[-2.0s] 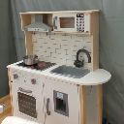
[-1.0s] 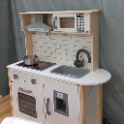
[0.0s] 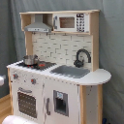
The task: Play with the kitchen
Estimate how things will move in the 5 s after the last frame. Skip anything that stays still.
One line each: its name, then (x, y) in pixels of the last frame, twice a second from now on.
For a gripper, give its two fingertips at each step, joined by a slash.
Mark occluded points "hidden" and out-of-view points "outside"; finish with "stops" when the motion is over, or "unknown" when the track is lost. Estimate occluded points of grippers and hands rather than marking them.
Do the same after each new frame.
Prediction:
white robot gripper: (5, 77)/(0, 73) (6, 67)/(0, 62) (8, 58)/(0, 52) (12, 57)/(4, 49) (15, 56)/(7, 47) (17, 56)/(9, 47) (18, 57)/(11, 48) (18, 59)/(12, 49) (18, 60)/(14, 49) (19, 60)/(17, 48) (21, 59)/(21, 48)

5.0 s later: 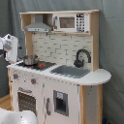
white robot gripper: (21, 59)/(21, 48) (21, 60)/(23, 49) (21, 60)/(23, 49) (20, 60)/(23, 49) (20, 60)/(24, 50) (21, 61)/(26, 52) (22, 61)/(27, 53) (23, 61)/(28, 53) (23, 61)/(28, 53) (23, 61)/(27, 53) (24, 62)/(28, 54)

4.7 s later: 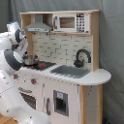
small steel pot: (31, 60) (31, 60) (31, 60) (31, 60) (29, 56) (29, 53) (33, 53) (37, 56) (39, 60) (41, 63) (42, 65)
white robot gripper: (22, 61)/(27, 53) (25, 62)/(29, 55) (27, 63)/(30, 57) (29, 63)/(31, 59) (27, 58)/(28, 55) (26, 56)/(28, 53) (28, 56)/(31, 54) (31, 59)/(34, 57) (33, 63)/(36, 62) (34, 65)/(38, 64) (35, 67)/(38, 66)

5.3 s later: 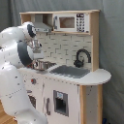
small steel pot: (43, 65) (43, 66) (44, 67) (47, 66) (52, 65) (59, 63) (64, 64) hidden hidden hidden hidden
white robot gripper: (35, 68)/(39, 67) (36, 69)/(39, 68) (37, 70)/(40, 68) (40, 69)/(43, 68) (45, 67)/(48, 66) (51, 65)/(54, 64) (57, 66)/(59, 65) (61, 69)/(64, 68) (63, 72)/(66, 71) (64, 74)/(67, 73) (64, 75)/(67, 74)

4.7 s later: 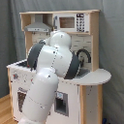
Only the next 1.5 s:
white robot gripper: (64, 74)/(67, 73) (64, 75)/(67, 74) (63, 75)/(68, 74) (62, 76)/(69, 73)

